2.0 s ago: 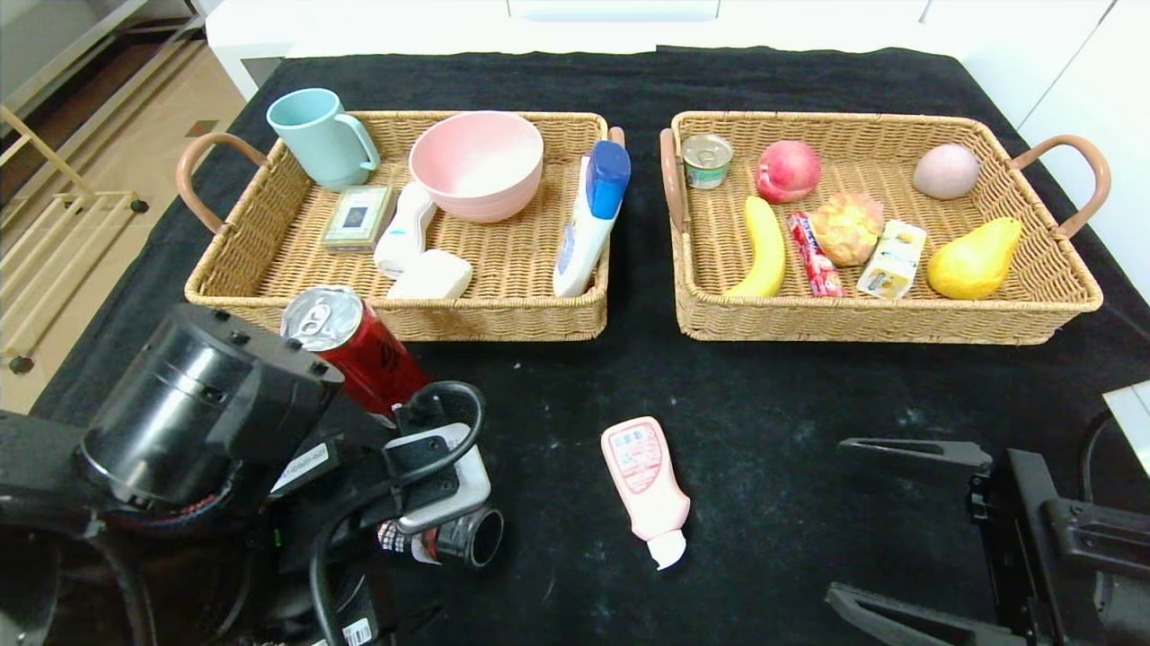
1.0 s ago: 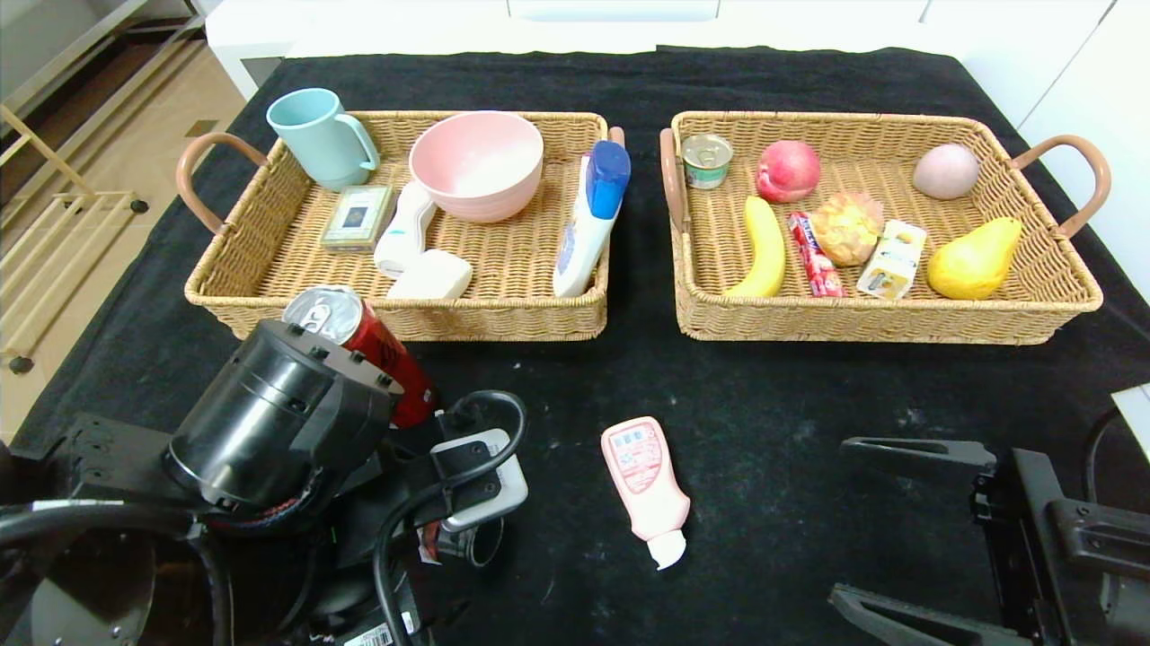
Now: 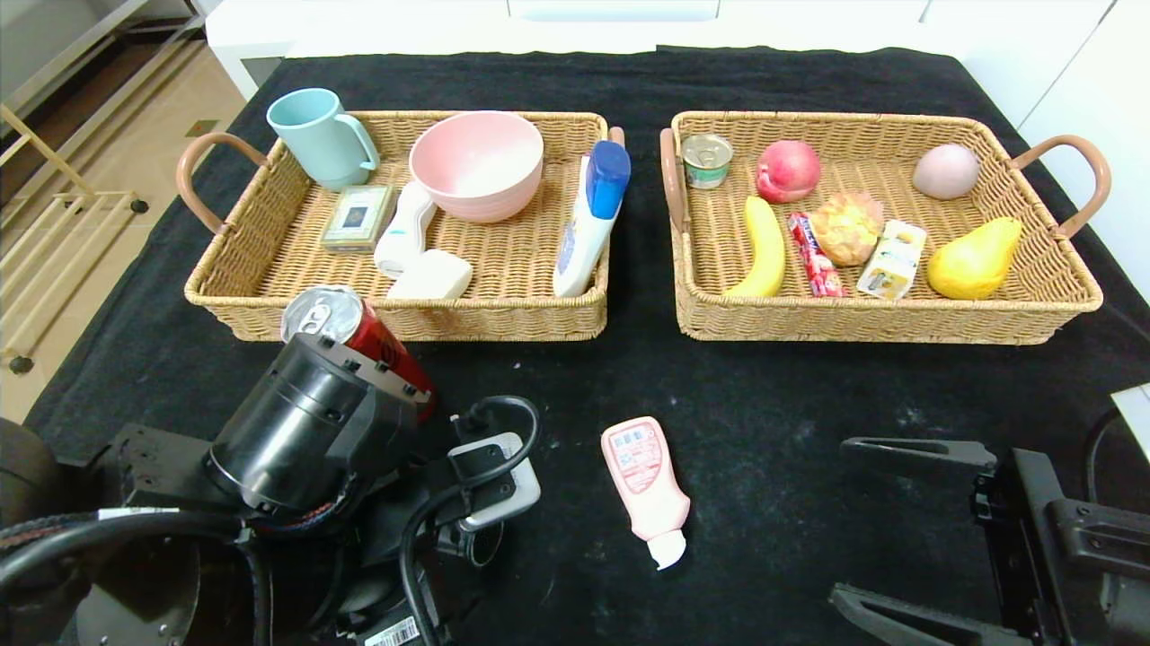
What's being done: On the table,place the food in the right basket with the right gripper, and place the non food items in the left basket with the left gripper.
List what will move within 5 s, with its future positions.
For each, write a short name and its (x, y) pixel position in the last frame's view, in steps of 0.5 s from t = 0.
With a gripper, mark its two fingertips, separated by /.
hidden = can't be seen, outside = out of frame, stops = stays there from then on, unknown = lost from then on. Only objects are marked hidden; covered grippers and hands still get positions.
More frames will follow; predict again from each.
black L'Oreal tube: (420, 533) (424, 533) (428, 533) (358, 564) (289, 594) (228, 612) (203, 576) (177, 540) (163, 481) (183, 359) (203, 237)
left gripper: (437, 481)/(440, 585) (438, 494)/(440, 572) (440, 508)/(440, 560) (376, 532)/(373, 591) (312, 557)/(306, 621) (256, 569)/(249, 636) (230, 533)/(236, 585) (205, 497)/(223, 534) (193, 437)/(218, 463) (215, 313)/(236, 334) (236, 188)/(253, 205)
right gripper: (841, 441)/(830, 594) (841, 441)/(830, 594) (841, 441)/(830, 594) (838, 443)/(827, 593) (836, 445)/(824, 591) (834, 446)/(821, 589) (835, 443)/(822, 584) (836, 440)/(823, 578) (838, 437)/(823, 573) stops

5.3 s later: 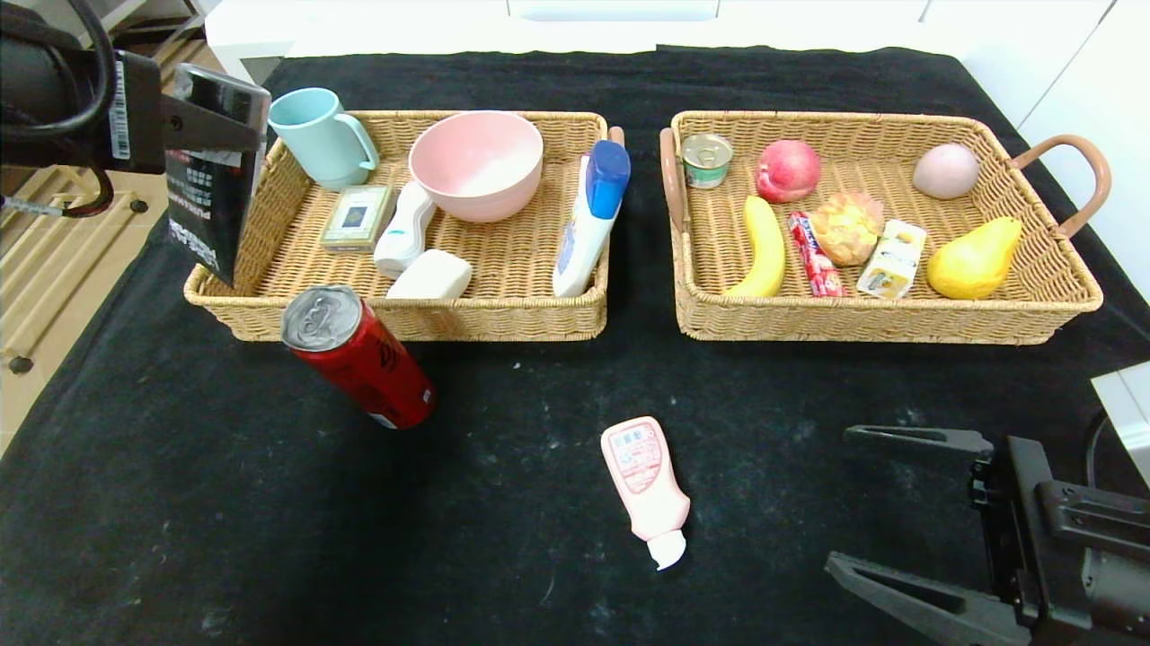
black L'Oreal tube: (214, 172) (247, 130) (288, 114) (338, 139) (394, 177) (444, 217) stops
left gripper: (248, 122)/(262, 136) (278, 84)/(293, 97) (313, 69)/(327, 82) (354, 91)/(369, 102) (374, 98)/(395, 115) (368, 100)/(402, 127) (341, 134)/(381, 158) (248, 226)/(340, 257) (197, 344)/(311, 387) (226, 404)/(340, 444) (275, 400)/(385, 434)

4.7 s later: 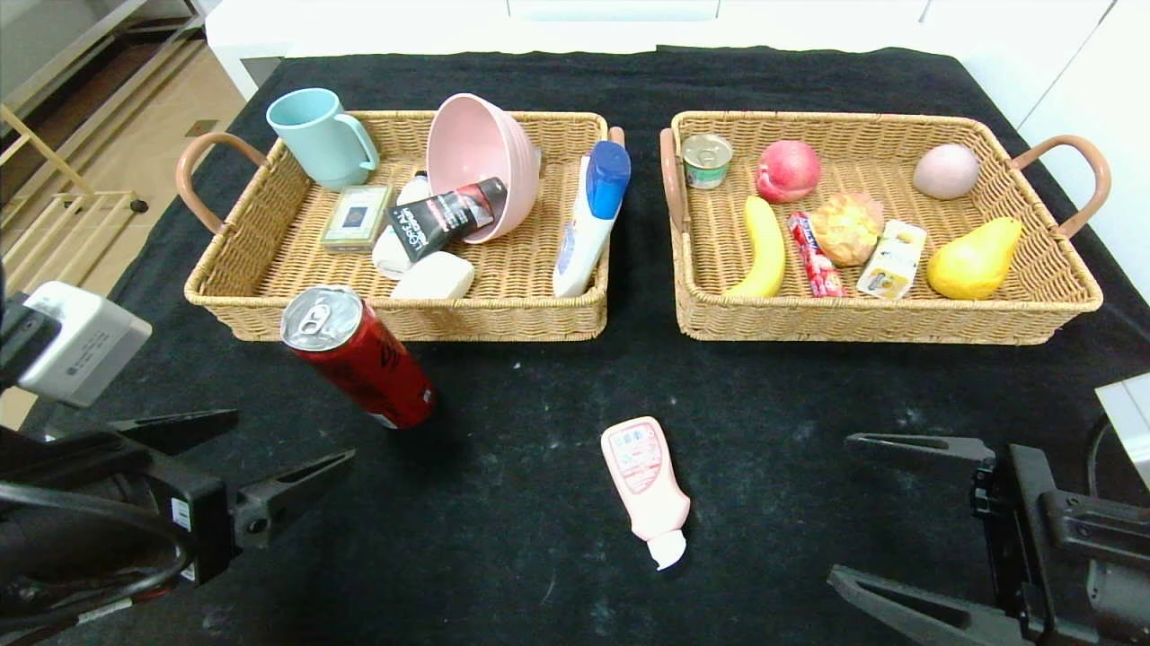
red soda can: (359, 357) (359, 357) (359, 357) (361, 353) (363, 352) (369, 350) (466, 319) (571, 301) (712, 335) (784, 367) (800, 390)
left gripper: (241, 416)/(356, 454) (292, 391)/(399, 423) (331, 359)/(426, 386) (353, 337)/(439, 360) (365, 338)/(426, 357) (371, 338)/(432, 357) (466, 317)/(532, 335) (566, 307)/(635, 325) (685, 342)/(756, 361) (750, 374)/(822, 398) (762, 392)/(842, 421)
right gripper: (843, 438)/(828, 574) (841, 441)/(825, 578) (842, 439)/(828, 576) (843, 438)/(828, 576) (845, 436)/(831, 572) (853, 431)/(838, 569) (891, 409)/(878, 537) (937, 382)/(925, 501) (1014, 333)/(1001, 450) (1074, 302)/(1071, 423) (1074, 297)/(1069, 410)

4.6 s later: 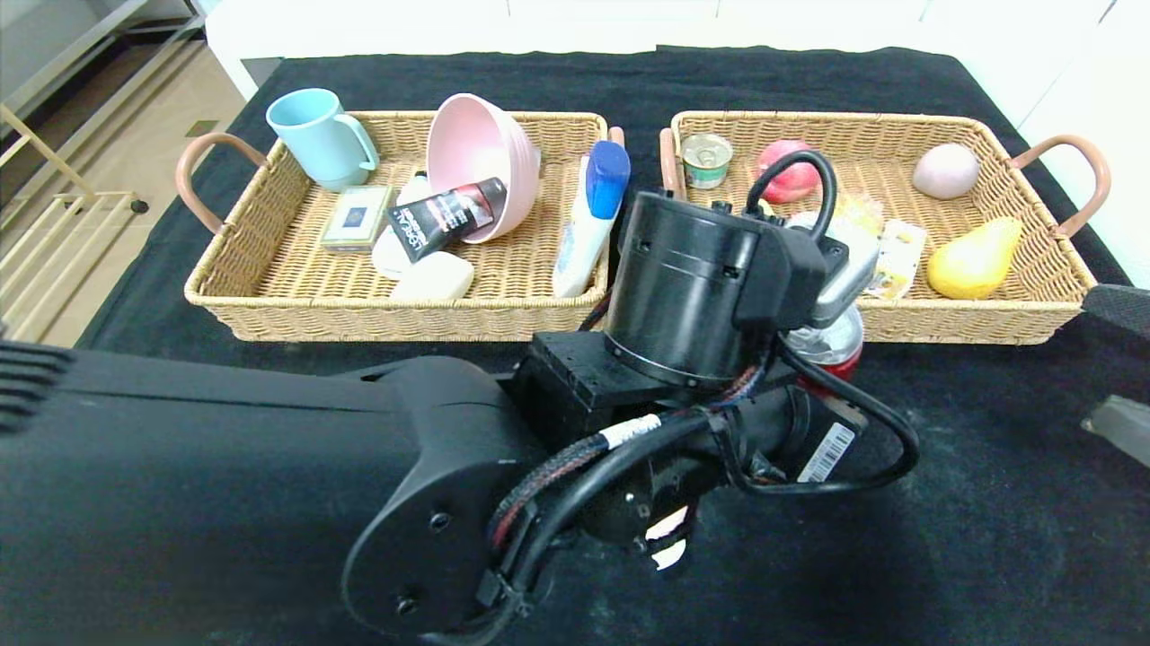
red soda can: (796, 373) (801, 394) (806, 415) (810, 429) stops
left gripper: (762, 380)/(834, 406) (763, 395)/(844, 424) (763, 409)/(855, 443) (725, 419)/(846, 470) (646, 422)/(763, 461) (599, 428)/(712, 449) (585, 447)/(697, 452) (591, 466)/(698, 463) (599, 479)/(700, 472) (605, 479)/(691, 473) (610, 479)/(682, 475)
right gripper: (1085, 296)/(1085, 418) (1072, 298)/(1065, 408) (1058, 299)/(1045, 399) (1046, 305)/(1028, 399) (1029, 312)/(1009, 405) (1018, 317)/(997, 408) (1015, 318)/(995, 409) (1015, 320)/(995, 411) (1012, 325)/(992, 420) stops

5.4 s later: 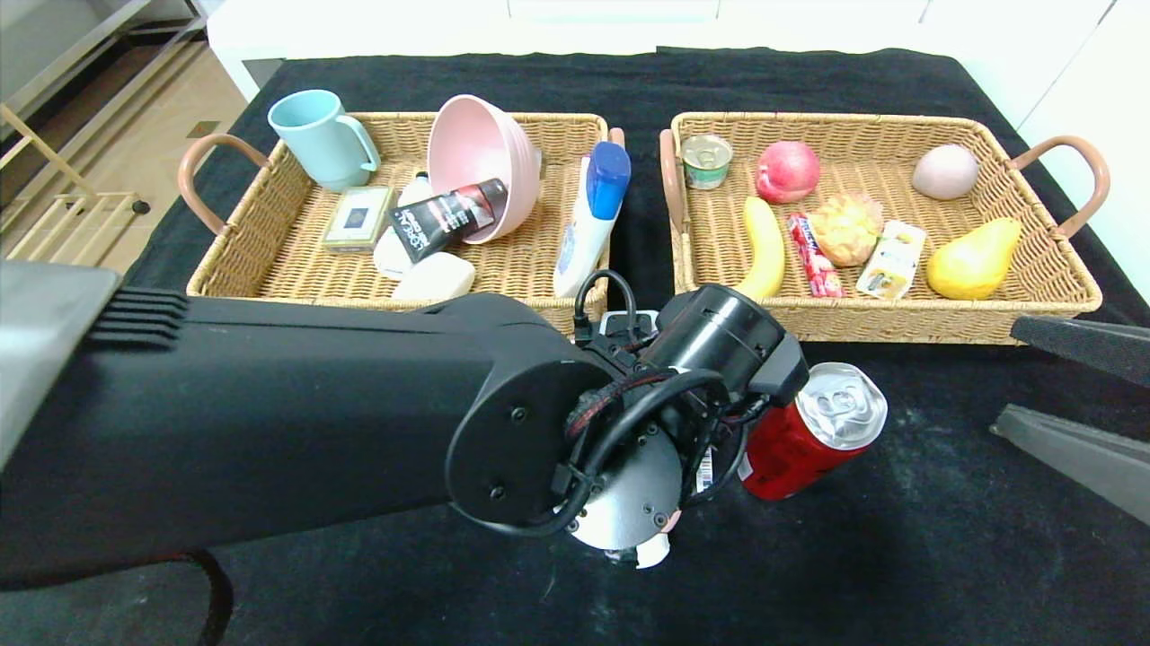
pink bottle with white cap: (645, 488) (627, 477) (578, 417) (509, 351) (456, 292) (439, 235) (448, 219) (503, 271) stops
left gripper: (615, 479)/(676, 476) (595, 464)/(660, 462) (544, 400)/(612, 398) (475, 330)/(541, 327) (424, 274)/(489, 268) (407, 222)/(472, 215) (394, 202)/(480, 191) (389, 206)/(493, 198) (410, 217)/(508, 232) (434, 330)/(524, 387) (443, 421)/(513, 547)
right gripper: (1010, 328)/(992, 424) (1004, 336)/(983, 436) (1003, 337)/(981, 438) (1003, 337)/(981, 438) (1003, 339)/(982, 441) (1000, 341)/(982, 445) (1001, 341)/(981, 447) (998, 345)/(980, 451) (994, 348)/(976, 455) (976, 363)/(958, 466) (951, 379)/(933, 480)

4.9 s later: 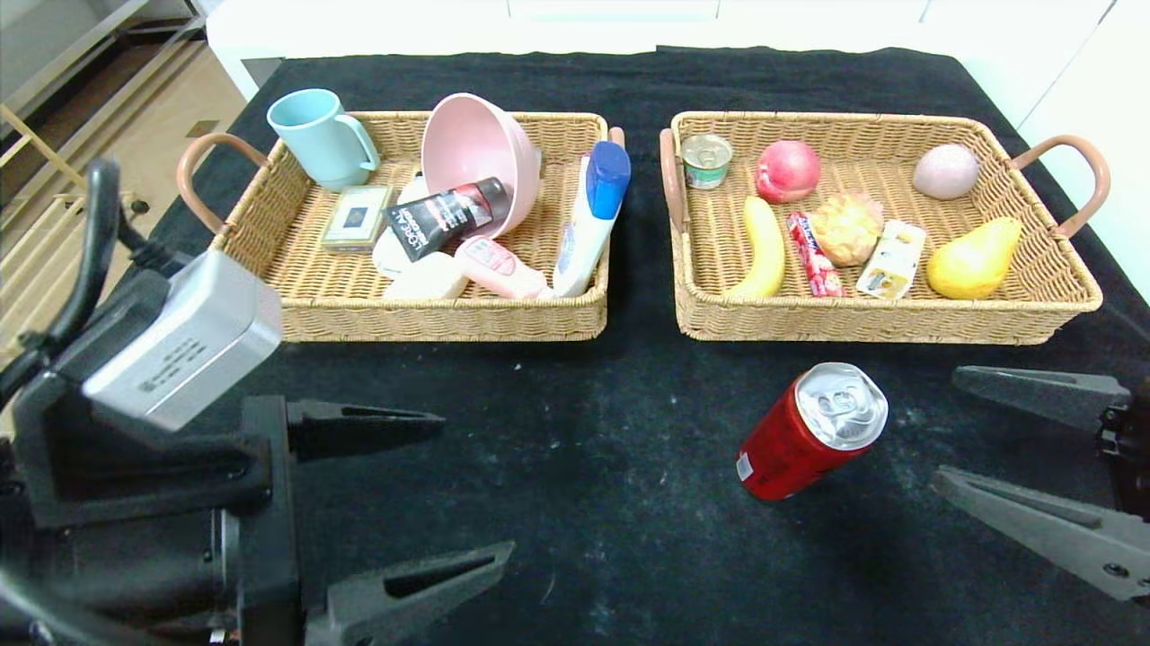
left gripper: (446, 422)/(516, 544) (435, 420)/(506, 555) (436, 421)/(510, 550) (442, 426)/(517, 548) (448, 432)/(521, 551) (449, 435)/(522, 556) (451, 439)/(524, 562) (455, 444)/(526, 568) (458, 450)/(530, 575) stops
right gripper: (952, 377)/(934, 477) (946, 384)/(929, 487) (915, 397)/(880, 504) (892, 406)/(833, 511) (869, 418)/(783, 514) (850, 420)/(753, 506) (846, 417)/(746, 495) (845, 405)/(742, 476) (839, 392)/(737, 459) (828, 395)/(748, 449) (822, 400)/(755, 443)

